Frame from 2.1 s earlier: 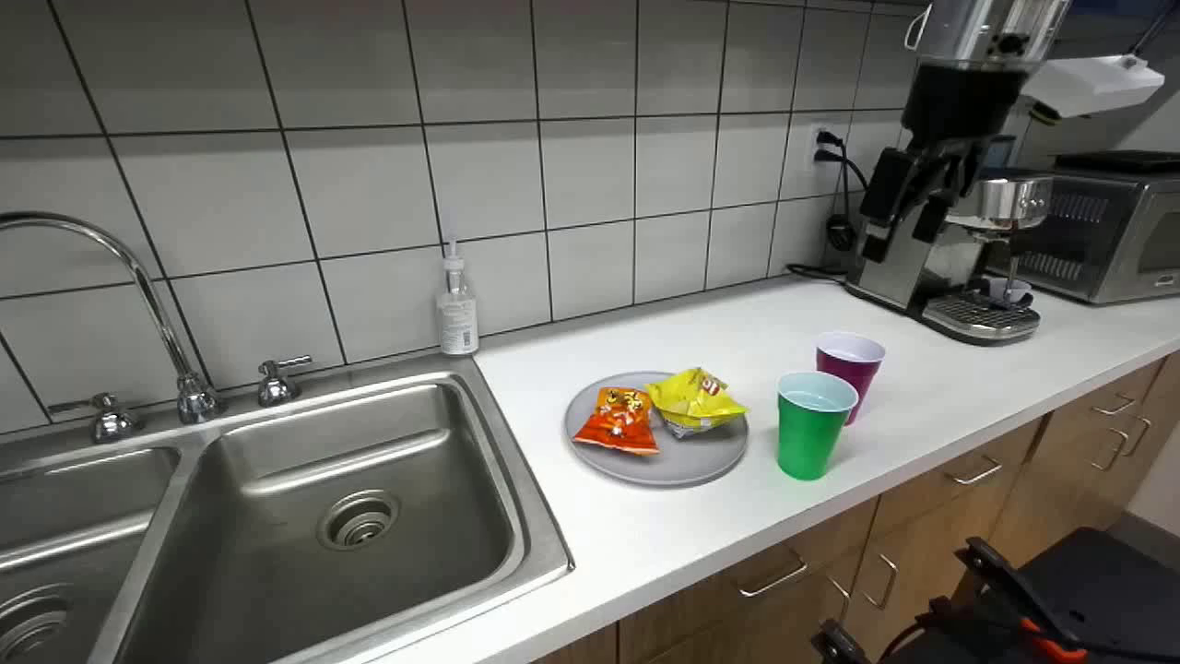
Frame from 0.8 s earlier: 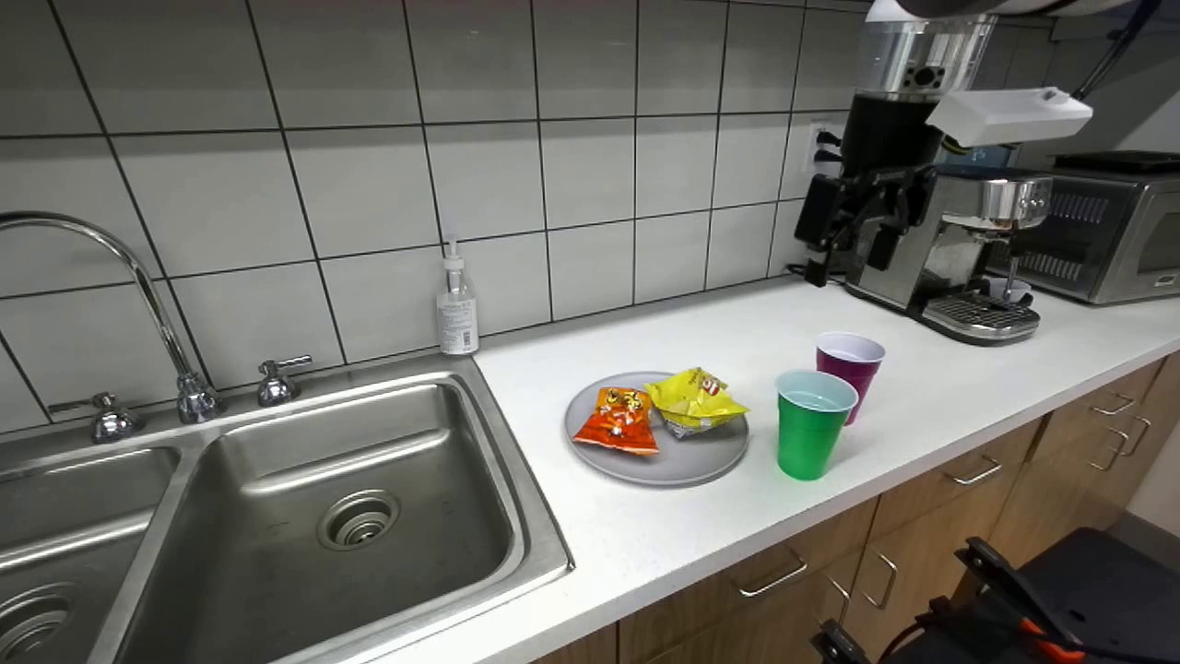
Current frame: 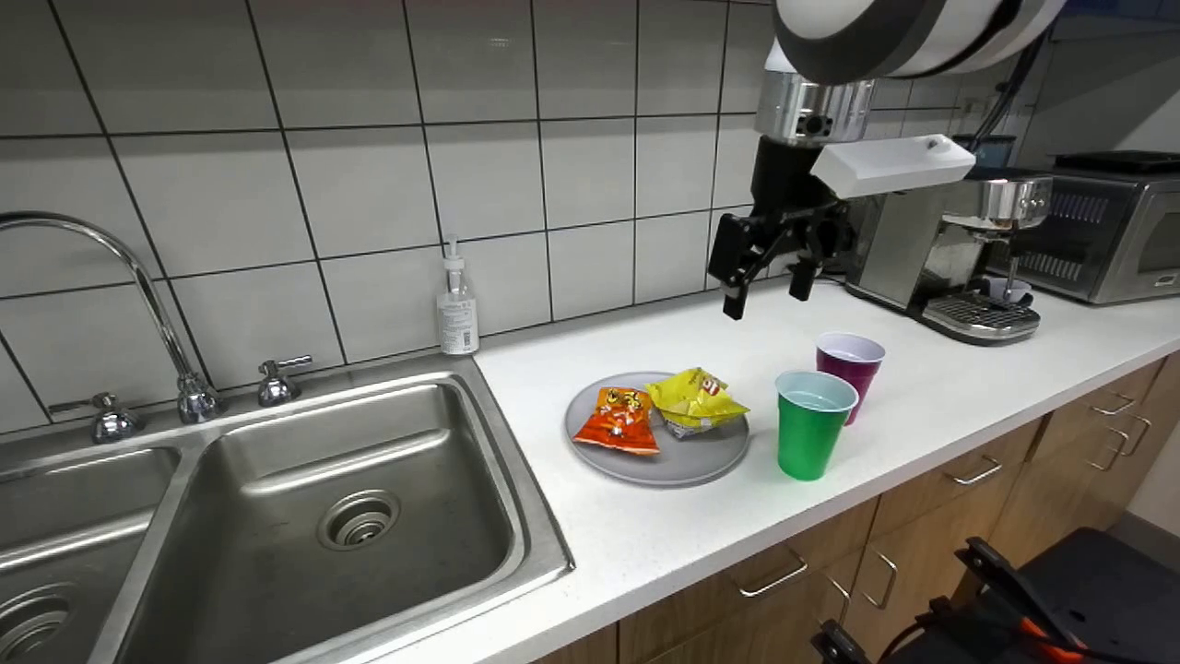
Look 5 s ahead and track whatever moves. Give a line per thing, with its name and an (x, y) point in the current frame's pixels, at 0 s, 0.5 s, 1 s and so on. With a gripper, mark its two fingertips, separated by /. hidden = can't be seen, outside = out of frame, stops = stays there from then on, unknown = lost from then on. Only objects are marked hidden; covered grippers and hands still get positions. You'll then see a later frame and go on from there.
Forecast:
gripper: (794, 295)/(736, 315) (743, 322)/(684, 341) (717, 346)/(658, 364) (716, 345)/(657, 363) (715, 348)/(656, 366) (695, 363)/(635, 379) (667, 378)/(606, 393) (661, 390)/(602, 406) (654, 399)/(596, 415) (650, 399)/(592, 414) (638, 403)/(598, 414)

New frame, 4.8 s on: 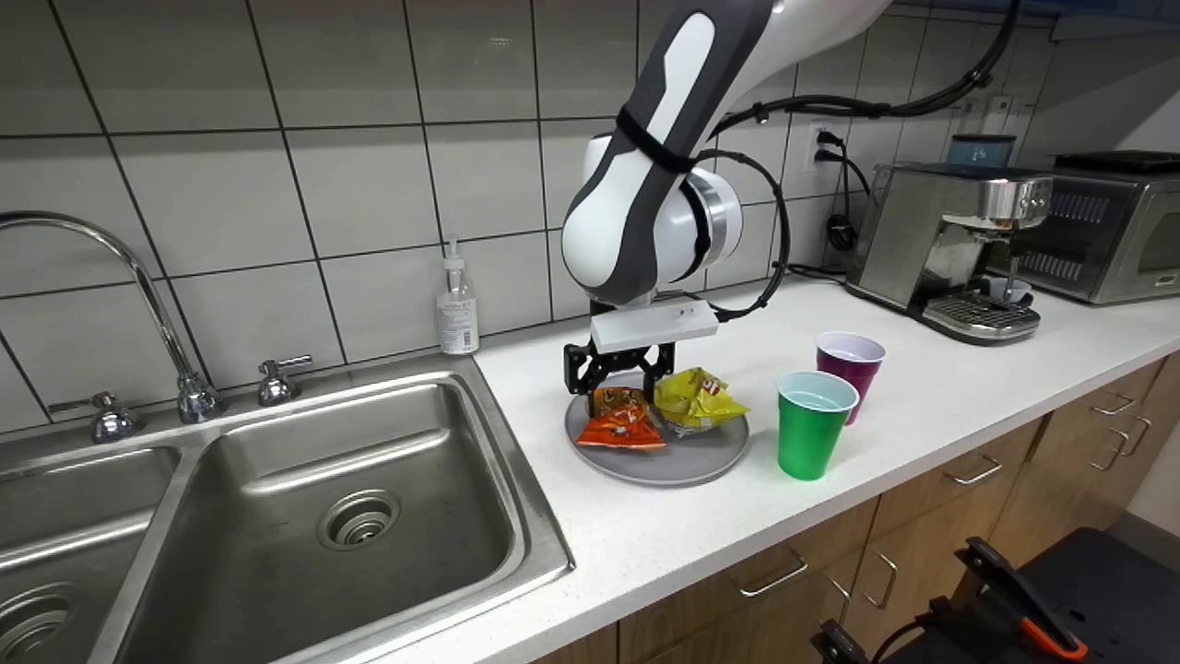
orange snack bag: (619, 421) (609, 424) (612, 424) (592, 401) (572, 378) (554, 375) (538, 384) stops
gripper: (645, 399)/(592, 413) (629, 407)/(608, 412) (618, 409)/(617, 409) (607, 390)/(606, 390) (585, 357)/(585, 357) (551, 365)/(550, 365) (536, 378)/(534, 378) (546, 373)/(513, 376) (555, 366)/(499, 371) stops

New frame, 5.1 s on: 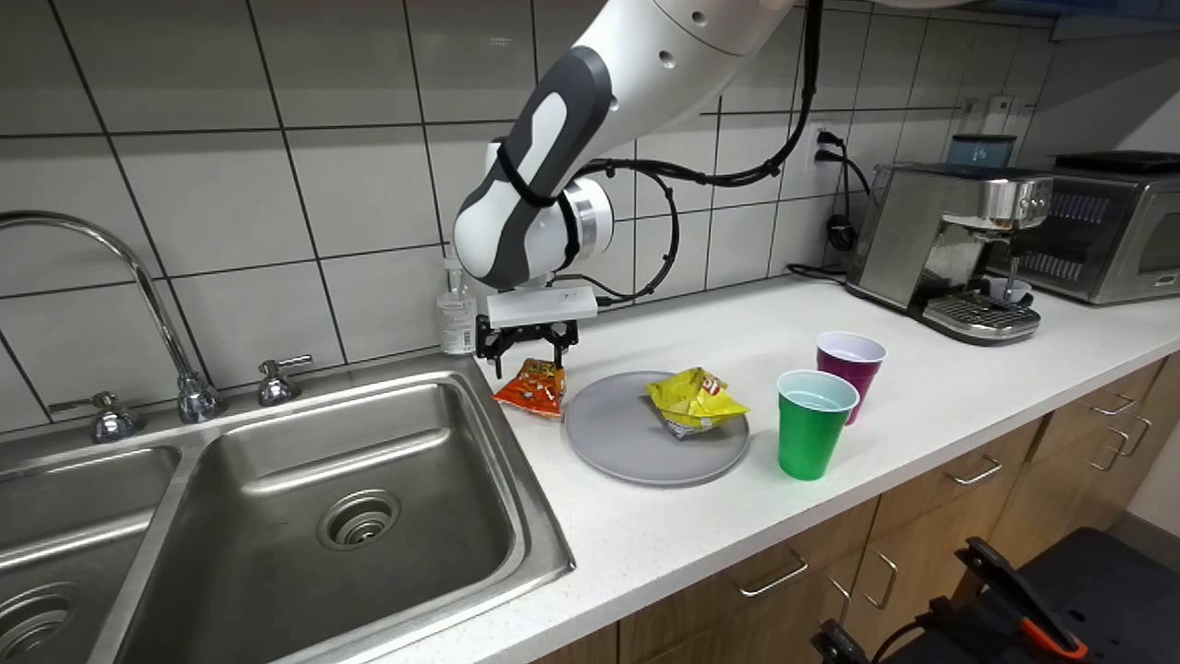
gripper: (555, 365)/(501, 376) (555, 365)/(501, 376) (550, 356)/(496, 366) (554, 348)/(499, 357) (584, 333)/(532, 342) (616, 326)/(566, 332) (646, 328)/(596, 331) (673, 337)/(623, 344) (706, 343)/(656, 355) (720, 359)/(669, 373) (720, 360)/(670, 373)

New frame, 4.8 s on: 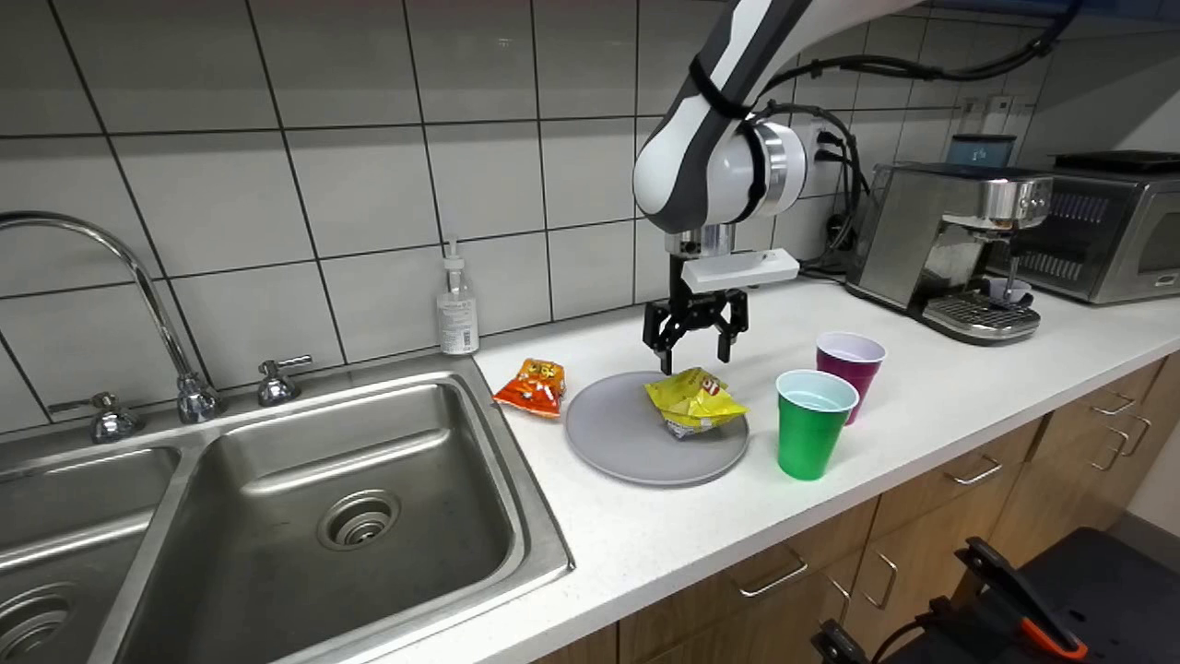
yellow chip bag: (695, 402) (695, 402) (695, 402) (695, 403) (693, 403) (690, 399) (701, 372) (716, 343) (736, 335) (753, 342) (759, 352)
gripper: (720, 360)/(670, 373) (721, 364)/(670, 377) (721, 371)/(671, 383) (712, 379)/(685, 386) (698, 386)/(698, 386) (697, 384)/(696, 384) (693, 357)/(692, 357) (723, 324)/(722, 324) (739, 320)/(739, 320) (756, 326)/(756, 327) (766, 332)/(750, 333)

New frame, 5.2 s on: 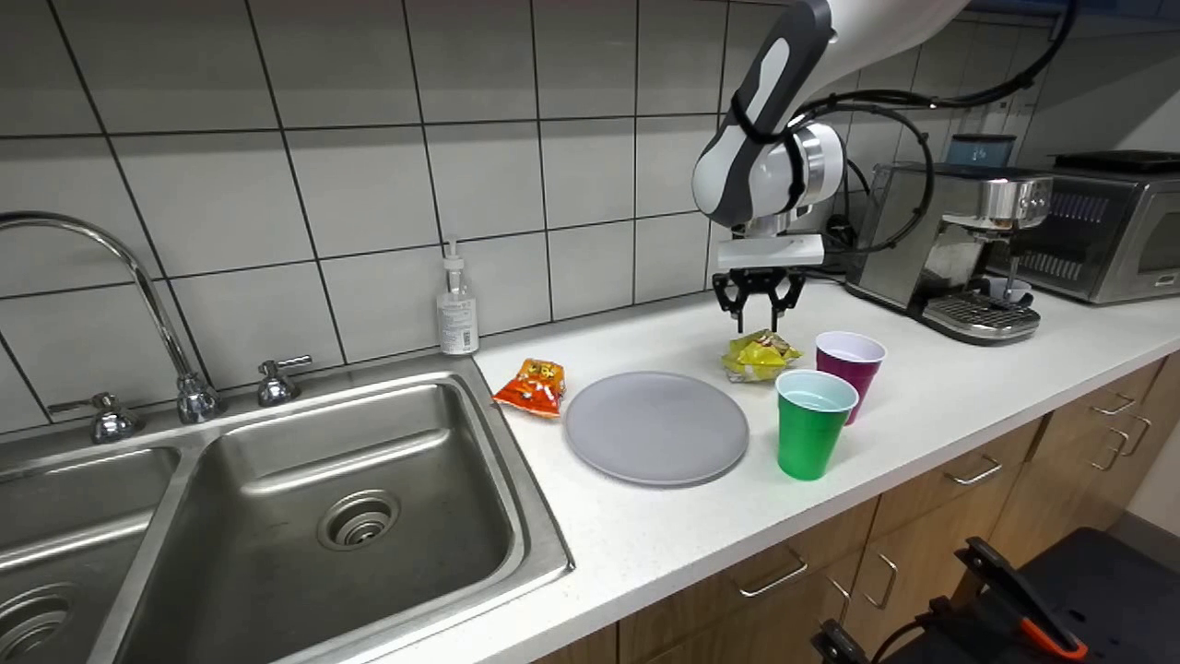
gripper: (772, 329)/(743, 331) (783, 310)/(730, 316) (788, 295)/(734, 304) (807, 298)/(751, 310) (816, 319)/(760, 332) (862, 305)/(803, 320) (880, 304)/(820, 318) (880, 304)/(820, 319) (880, 304)/(820, 319) (879, 304)/(819, 319) (864, 313)/(803, 325)

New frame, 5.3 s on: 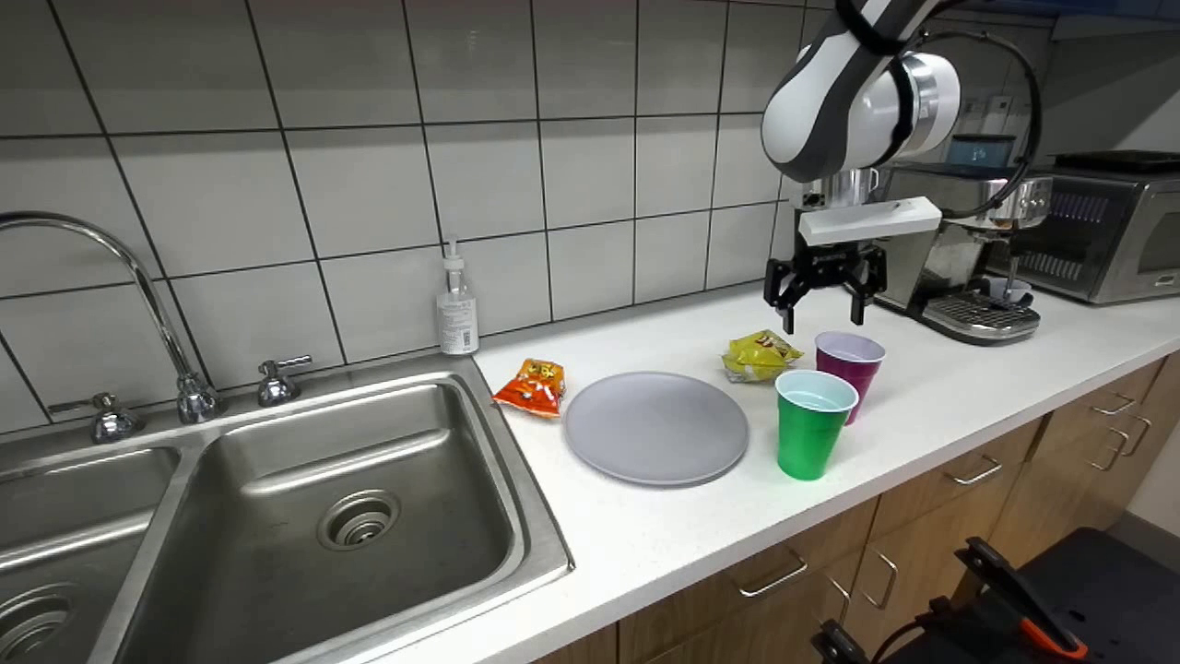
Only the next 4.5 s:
purple plastic cup: (844, 376) (844, 376) (844, 376) (844, 376) (844, 370) (839, 361) (806, 345) (767, 340) (739, 340) (720, 348)
gripper: (853, 322)/(792, 332) (850, 337)/(789, 347) (849, 348)/(793, 358) (834, 357)/(813, 360) (826, 358)/(822, 359) (821, 343)/(818, 344) (785, 328)/(782, 328) (746, 322)/(743, 323) (717, 322)/(714, 323) (701, 331)/(698, 332)

